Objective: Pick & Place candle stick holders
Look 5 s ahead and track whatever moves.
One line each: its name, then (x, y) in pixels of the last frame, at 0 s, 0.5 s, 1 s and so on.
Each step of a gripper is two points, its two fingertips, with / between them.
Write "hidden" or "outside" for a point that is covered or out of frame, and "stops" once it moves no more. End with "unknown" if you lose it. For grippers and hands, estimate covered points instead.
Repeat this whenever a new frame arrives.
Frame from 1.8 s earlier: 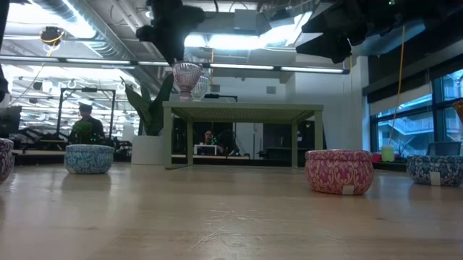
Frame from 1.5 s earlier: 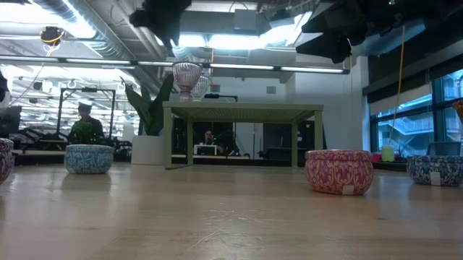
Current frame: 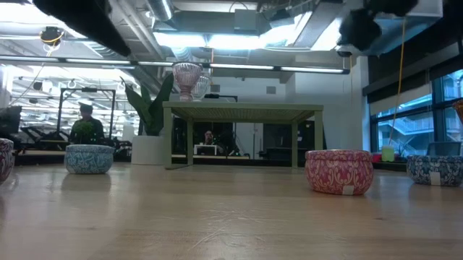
amber glass candle holder: (461, 113) (461, 113) (461, 113) hidden hidden (348, 34) (265, 39) (240, 74) (235, 86) (232, 87) (230, 88)
robot's left gripper: (129, 54)/(126, 51) (167, 56)/(160, 50) (175, 65)/(170, 59) (173, 68)/(168, 62) (169, 73)/(163, 68) (169, 72)/(162, 68) (168, 70)/(162, 67) (157, 27)/(147, 17) (152, 34)/(141, 26) (151, 34)/(140, 26) (148, 39)/(137, 30)
robot's right gripper: (370, 8)/(341, 45) outside/(457, 90) outside outside outside (329, 26)/(329, 29) (269, 45)/(271, 47) (246, 71)/(247, 72) (238, 83)/(240, 84) (238, 85)/(239, 87) (234, 88)/(237, 90)

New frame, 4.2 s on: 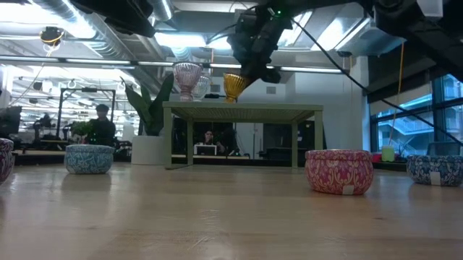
amber glass candle holder: (234, 87) (231, 87) (230, 88) (230, 88) (230, 87) (232, 88) (229, 88) (226, 88) stops
robot's right gripper: (240, 86)/(241, 87) (235, 87)/(237, 89) (234, 87)/(237, 91) (235, 88)/(237, 91) (238, 88)/(240, 90) (237, 86)/(240, 89) (234, 83)/(237, 86) (231, 81)/(233, 84) stops

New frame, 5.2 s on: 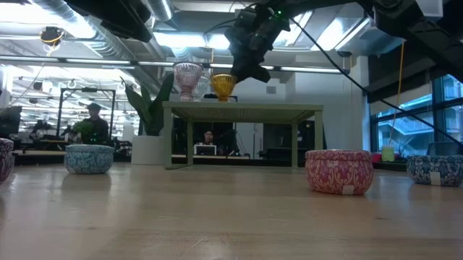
robot's left gripper: (148, 39)/(137, 30) (148, 39)/(137, 30) (152, 38)/(143, 29) (152, 39)/(144, 29) (156, 40)/(150, 32) (159, 40)/(155, 32) stops
robot's right gripper: (230, 80)/(232, 83) (237, 59)/(240, 62) (277, 13)/(277, 18) (371, 2)/(369, 10) outside outside outside outside outside outside outside/(459, 6)

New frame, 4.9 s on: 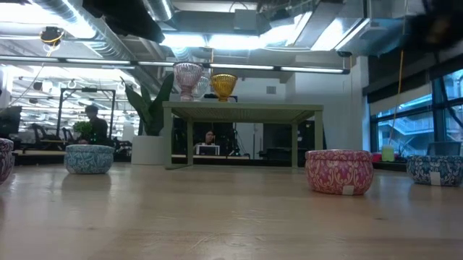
pink glass candle holder: hidden (278, 25) (230, 50) (228, 65) (226, 76) (224, 80) (224, 81) (224, 80) (223, 76) (225, 78) (226, 79)
robot's left gripper: (163, 39)/(158, 33) (162, 39)/(158, 33) (162, 39)/(157, 33) (162, 39)/(157, 33) (162, 39)/(156, 33) (162, 39)/(156, 33) (162, 39)/(156, 33) (162, 39)/(156, 33) (162, 39)/(156, 33) (167, 38)/(164, 34) (207, 32)/(207, 29)
robot's right gripper: outside (292, 22)/(292, 25) (246, 42)/(247, 43) (240, 59)/(242, 61) (238, 70)/(239, 72) (238, 73)/(240, 75) (233, 72)/(236, 75) (237, 73)/(238, 74) (238, 67)/(239, 68) (239, 71)/(240, 72) (240, 71)/(242, 72)

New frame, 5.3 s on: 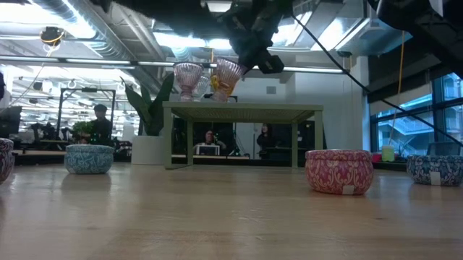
robot's left gripper: (233, 37)/(235, 38) (244, 61)/(248, 64) (241, 64)/(245, 67) (238, 38)/(243, 44) (227, 52)/(224, 58) (228, 58)/(226, 63) (228, 60)/(225, 65) stops

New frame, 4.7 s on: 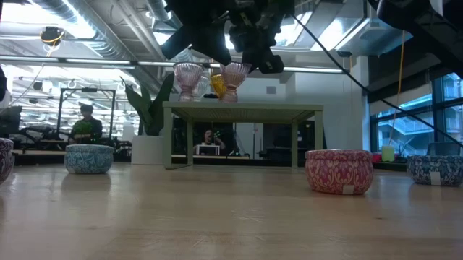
robot's left gripper: (228, 63)/(227, 64) (227, 62)/(226, 64) (227, 62)/(226, 63) (227, 62)/(225, 64) (226, 62)/(224, 63) (225, 62)/(225, 62) (224, 62)/(224, 62) (223, 62)/(223, 62) (221, 27)/(220, 27) outside (172, 12)/(172, 12)
robot's right gripper: (244, 66)/(247, 71) (244, 65)/(247, 71) (244, 65)/(246, 71) (238, 69)/(240, 73) (241, 67)/(243, 73) (241, 65)/(244, 76) (247, 51)/(250, 63) (269, 20)/(269, 33) outside (315, 20)/(307, 34) (308, 50)/(306, 54)

